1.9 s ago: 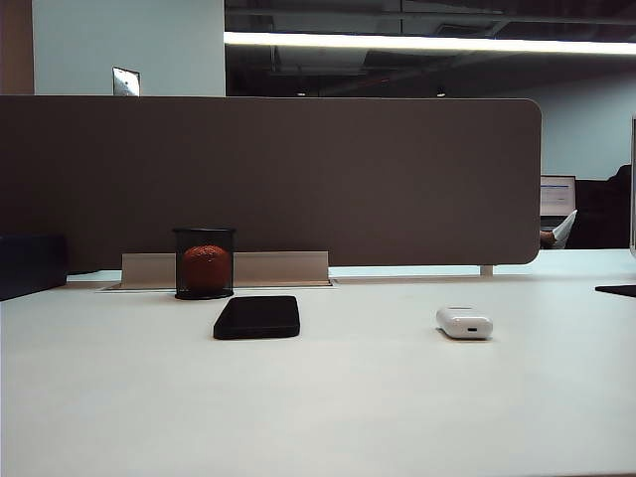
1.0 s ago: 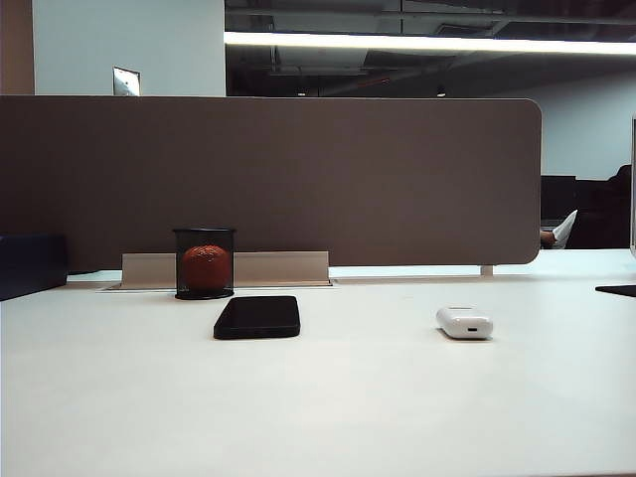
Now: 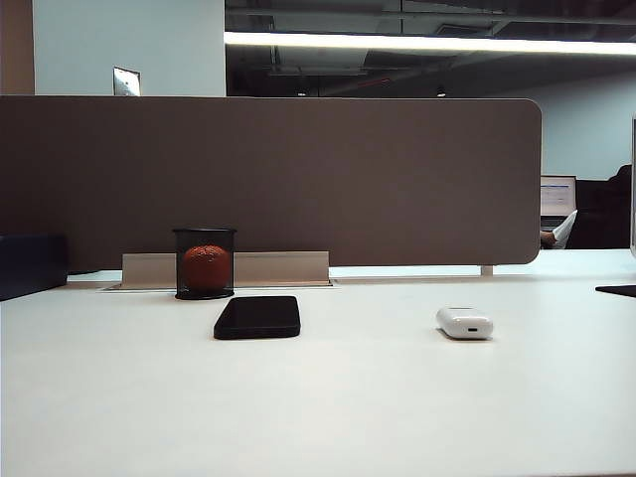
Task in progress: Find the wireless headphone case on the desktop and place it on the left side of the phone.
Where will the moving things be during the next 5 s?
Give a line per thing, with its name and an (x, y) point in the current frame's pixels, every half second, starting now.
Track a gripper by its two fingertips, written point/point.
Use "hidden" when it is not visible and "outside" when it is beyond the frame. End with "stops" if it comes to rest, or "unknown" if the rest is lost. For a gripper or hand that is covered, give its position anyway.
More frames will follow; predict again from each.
robot's right gripper: outside outside outside outside outside outside outside outside outside outside (556, 51)/(586, 66)

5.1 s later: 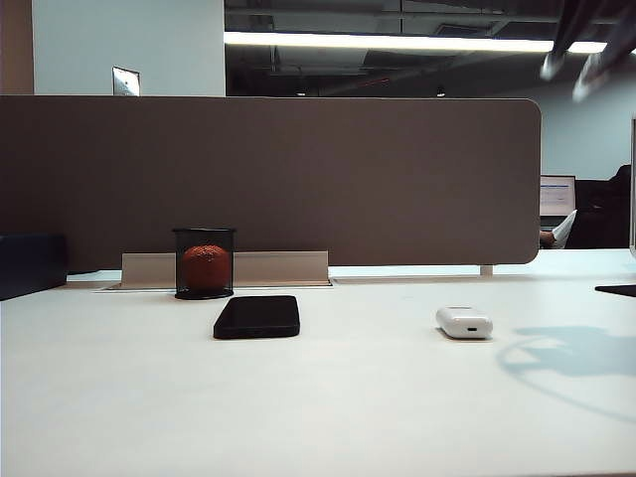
white wireless headphone case: (464, 323) (464, 323) (464, 323) (464, 323) (464, 323) (463, 323) (461, 323) (459, 323) (460, 323) (466, 318) (442, 284)
robot's right gripper: (551, 77)/(583, 93) (530, 160)/(623, 186) (466, 224)/(556, 233) (432, 247)/(516, 261) (418, 286)/(499, 297) (413, 313)/(494, 323) (412, 322)/(493, 330) (430, 327)/(478, 331) (443, 328)/(478, 330) (448, 327)/(484, 329) (425, 288)/(459, 291)

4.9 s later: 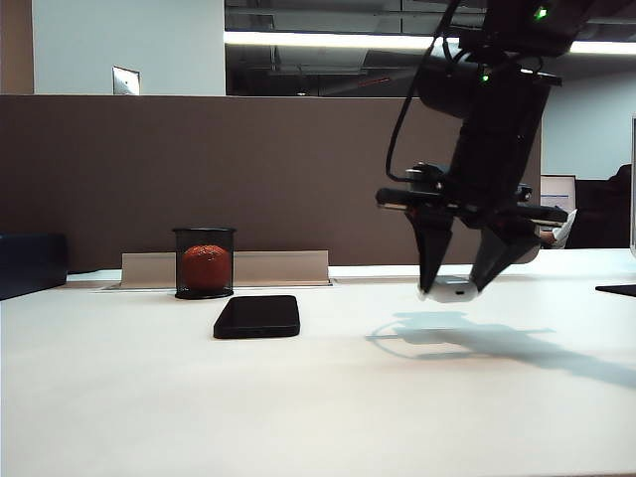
white wireless headphone case: (451, 289) (387, 248) (318, 211) (268, 179) (233, 220) (194, 216) (182, 259) (173, 290) (173, 307) (175, 310) (165, 317)
robot's right gripper: (429, 292)/(464, 295) (374, 252)/(408, 257) (297, 208)/(329, 216) (249, 172)/(280, 185) (213, 213)/(244, 228) (177, 206)/(206, 221) (165, 260)/(195, 272) (154, 279)/(183, 291) (155, 303)/(186, 313) (154, 305)/(189, 317) (139, 261)/(184, 279)

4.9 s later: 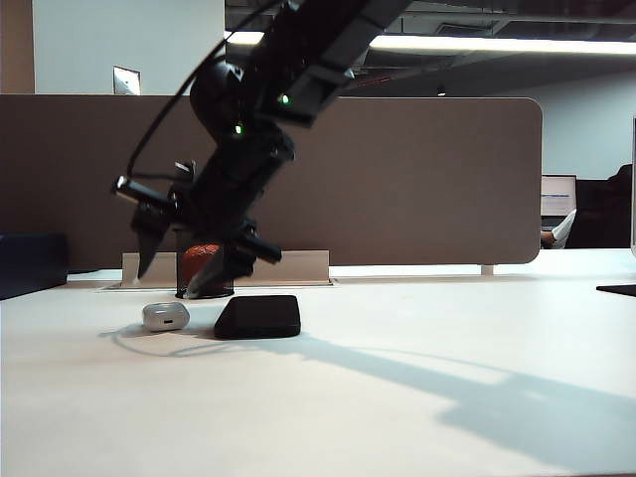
robot's right gripper: (140, 276)/(185, 294) (174, 211)/(195, 219) (297, 71)/(297, 71) outside outside outside outside outside outside outside outside

